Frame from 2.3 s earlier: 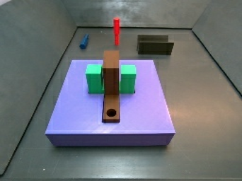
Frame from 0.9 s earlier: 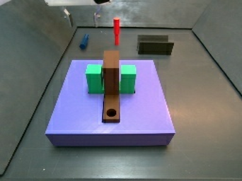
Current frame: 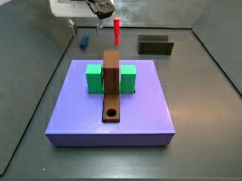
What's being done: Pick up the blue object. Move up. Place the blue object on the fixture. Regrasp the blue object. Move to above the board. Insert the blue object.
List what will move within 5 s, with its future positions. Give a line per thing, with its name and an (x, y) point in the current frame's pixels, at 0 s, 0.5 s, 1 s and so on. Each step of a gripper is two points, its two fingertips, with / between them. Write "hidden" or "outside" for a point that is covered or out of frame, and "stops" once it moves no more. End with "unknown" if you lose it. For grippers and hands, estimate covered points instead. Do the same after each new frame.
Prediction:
blue hexagonal peg: (84, 42) (84, 42) (84, 42) (84, 42) (85, 42) (87, 41) (87, 41) (86, 41) (85, 35) (83, 29) hidden
gripper: (97, 35)/(76, 34) (97, 40)/(76, 40) (97, 43)/(76, 43) (97, 45)/(76, 44) (96, 47)/(76, 46) (90, 46)/(81, 46) (91, 46)/(82, 46) (91, 46)/(81, 46) (90, 39)/(81, 39) (89, 32)/(79, 31) (98, 12)/(87, 12)

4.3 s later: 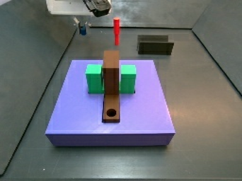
blue hexagonal peg: (83, 29) hidden hidden hidden hidden (133, 0) (142, 8) (152, 14) (157, 17) (160, 24) (160, 29)
gripper: (88, 33)/(79, 33) (93, 22)/(82, 22) outside outside outside outside (147, 6)/(135, 8) (157, 11)/(146, 13) (165, 14)/(153, 16) (166, 24)/(155, 25) (167, 28)/(156, 29)

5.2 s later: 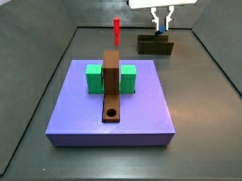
blue hexagonal peg: (160, 31) (159, 35) (157, 38) stops
gripper: (168, 29)/(156, 31) (166, 34)/(155, 35) (164, 38)/(153, 39) (164, 37)/(153, 38) (164, 37)/(153, 38) (164, 38)/(153, 39) (173, 34)/(148, 37) (178, 18)/(151, 21) (176, 20)/(150, 21) (172, 26)/(147, 26) (179, 33)/(153, 32)

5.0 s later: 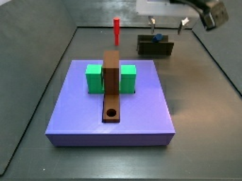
gripper: (179, 33)/(153, 32) (175, 36)/(150, 35) (166, 37)/(142, 34) (171, 35)/(147, 33) (171, 37)/(146, 37) (175, 36)/(150, 37) (171, 38)/(147, 39) (170, 38)/(147, 39) (165, 36)/(154, 37) (164, 37)/(153, 37) (163, 38)/(152, 38)

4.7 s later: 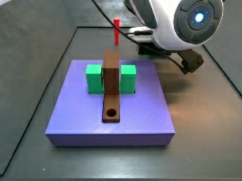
blue hexagonal peg: hidden hidden hidden hidden hidden hidden hidden (112, 0) (111, 18) (108, 43) (106, 60)
gripper: (163, 38)/(152, 38) (162, 37)/(152, 38) outside outside outside outside outside outside outside (120, 36)/(93, 38) (118, 59)/(93, 61)

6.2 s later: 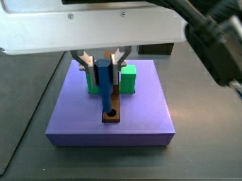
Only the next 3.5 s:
blue hexagonal peg: (105, 85) (110, 88) (110, 91) (110, 94) (110, 98) (112, 102) (112, 104) (112, 105)
gripper: (116, 79)/(91, 82) (120, 82)/(97, 84) (120, 85)/(97, 87) (120, 90)/(97, 92) (120, 93)/(99, 95) (121, 101)/(100, 102) (122, 100)/(101, 102) (120, 104)/(100, 106)

